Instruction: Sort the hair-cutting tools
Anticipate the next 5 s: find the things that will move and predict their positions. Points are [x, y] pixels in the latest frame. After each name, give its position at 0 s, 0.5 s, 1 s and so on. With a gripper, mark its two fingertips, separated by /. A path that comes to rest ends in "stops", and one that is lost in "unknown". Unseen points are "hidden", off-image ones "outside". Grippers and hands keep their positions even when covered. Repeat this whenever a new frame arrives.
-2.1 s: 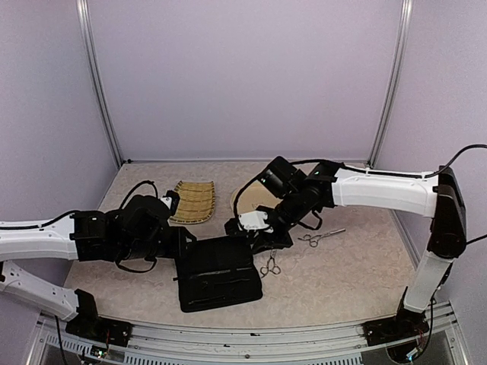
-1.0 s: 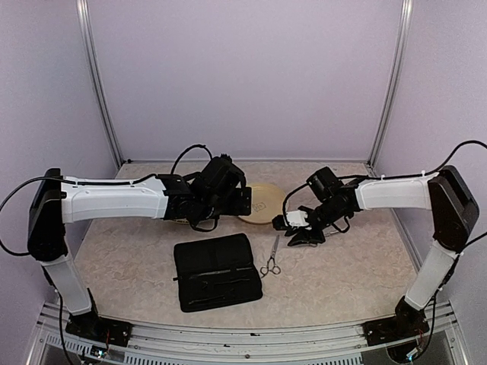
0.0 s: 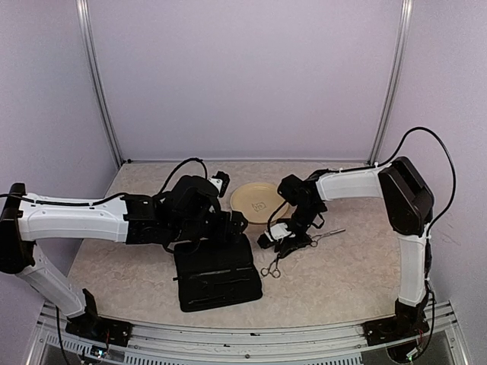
silver cutting scissors: [275, 261] [286, 272] [287, 273] stops
robot's left gripper: [219, 218]/[247, 224] [253, 257]/[268, 270] [277, 281]/[285, 293] [277, 283]/[282, 291] [275, 282]/[281, 291] [278, 284]/[282, 291] [281, 287]/[283, 289] [283, 287]/[283, 287] [287, 266]/[292, 274] [272, 263]/[277, 270] [267, 270]/[273, 276]
robot's right gripper: [282, 259]/[278, 253] [297, 271]/[295, 268] [306, 242]/[302, 231] [309, 226]/[307, 217] [309, 226]/[307, 217] [309, 226]/[307, 217] [309, 227]/[307, 219] [310, 225]/[308, 217] [317, 220]/[315, 212] stops

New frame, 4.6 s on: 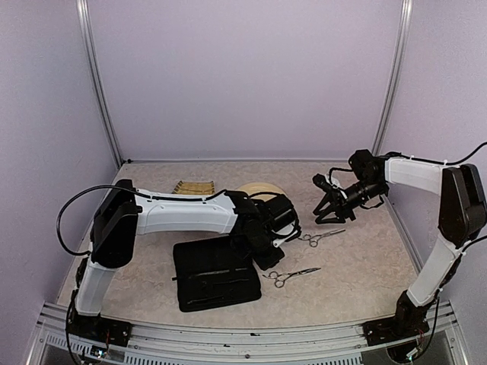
robot's left gripper: [268, 261]/[274, 268] [267, 271]/[272, 277] [274, 277]/[277, 281] [274, 274]/[274, 274] [286, 265]/[292, 274] [287, 288]/[291, 295] [283, 291]/[287, 298] [281, 286]/[285, 297] [281, 283]/[284, 292] [282, 286]/[284, 293] [283, 288]/[283, 289]

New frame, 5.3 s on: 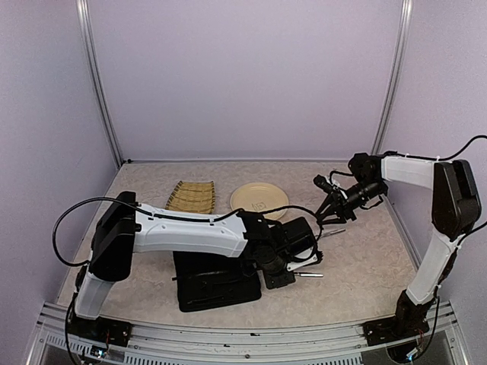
robot's left gripper: [283, 277]/[283, 277] [262, 262]/[266, 270] [237, 230]/[253, 241] [225, 222]/[242, 229] [225, 217]/[243, 223] [229, 219]/[246, 225] [251, 235]/[265, 238] [268, 252]/[277, 255] [268, 261]/[275, 263] [272, 264]/[272, 264] [275, 251]/[278, 251]
robot's right gripper: [318, 222]/[317, 216] [317, 222]/[315, 216] [304, 254]/[302, 244] [293, 273]/[291, 263] [295, 275]/[293, 265] [301, 273]/[300, 270] [300, 273]/[300, 271] [298, 268]/[297, 266] [298, 267]/[298, 265] [301, 268]/[301, 266] [314, 245]/[313, 233]

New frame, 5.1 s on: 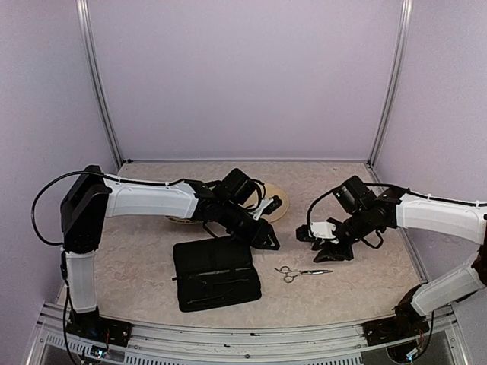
silver cutting scissors: [301, 272] [301, 272] [301, 272] [290, 255] [245, 245] [189, 252] [175, 256] [176, 256] [181, 253] [190, 253] [197, 254]
robot's left gripper: [270, 246]/[278, 248] [259, 232]/[270, 235] [255, 228]/[266, 230] [242, 216]/[255, 218] [189, 198]/[204, 198] [157, 201]/[171, 198] [150, 201]/[164, 198] [154, 207]/[167, 204] [155, 209]/[169, 206] [158, 211]/[171, 207] [159, 218]/[173, 215]
robot's right gripper: [315, 260]/[314, 249] [315, 278]/[314, 267] [306, 274]/[305, 269] [302, 265]/[302, 263] [254, 246]/[253, 243] [194, 256]/[193, 253] [177, 257]/[176, 254] [179, 256]/[179, 253] [186, 255]/[185, 253] [192, 252]/[192, 249] [201, 254]/[201, 252]

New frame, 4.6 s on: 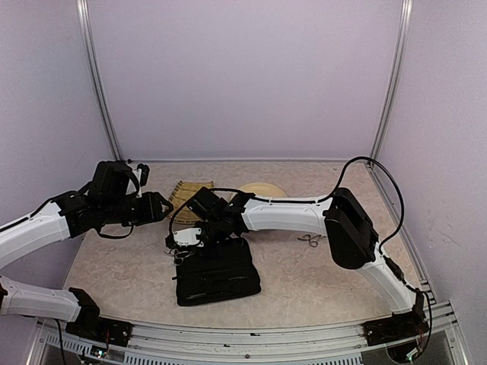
silver cutting scissors: [192, 253] [198, 255] [209, 256] [209, 256] [212, 254] [217, 248] [220, 249] stops
robot's left gripper: [159, 211]/[172, 207] [159, 222]/[173, 218] [166, 252]/[175, 250] [187, 258]/[199, 257] [203, 259]/[215, 258] [216, 256]/[228, 256] [211, 256]/[223, 257] [203, 245]/[216, 246] [203, 218]/[217, 218] [224, 201]/[238, 200] [226, 201]/[240, 200]
robot's right gripper: [195, 254]/[195, 252] [203, 254]/[203, 252] [218, 258]/[218, 247] [261, 262]/[260, 252] [259, 265]/[258, 255] [257, 268]/[256, 258] [259, 264]/[258, 254] [252, 245]/[251, 234] [298, 222]/[301, 214] [307, 231]/[311, 223] [303, 236]/[307, 227]

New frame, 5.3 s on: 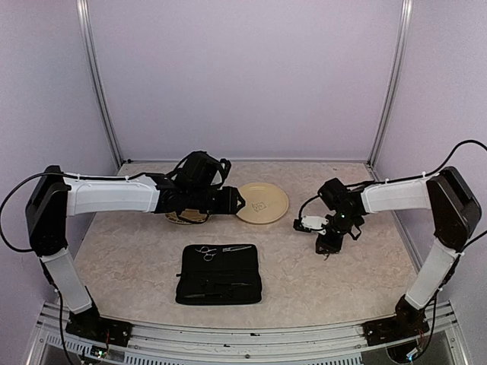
silver thinning shears: [328, 242] [335, 241] [333, 242] [333, 242] [333, 242] [333, 242] [332, 241] [330, 240] [328, 233] [316, 233] [285, 243]
robot's left gripper: [231, 204]/[244, 204] [234, 209]/[247, 209] [230, 199]/[243, 199] [227, 199]/[240, 198] [226, 199]/[239, 199] [226, 200]/[239, 200] [227, 202]/[240, 201] [225, 206]/[238, 206] [224, 207]/[239, 206] [207, 215]/[223, 215] [184, 245]/[200, 244]
robot's right gripper: [318, 252]/[321, 242] [341, 255]/[344, 245] [346, 243]/[350, 233] [339, 240]/[343, 234] [345, 240]/[348, 236] [348, 244]/[351, 240] [345, 241]/[348, 237] [342, 243]/[344, 240] [344, 241]/[344, 240] [328, 233]/[328, 232] [294, 233]/[294, 232]

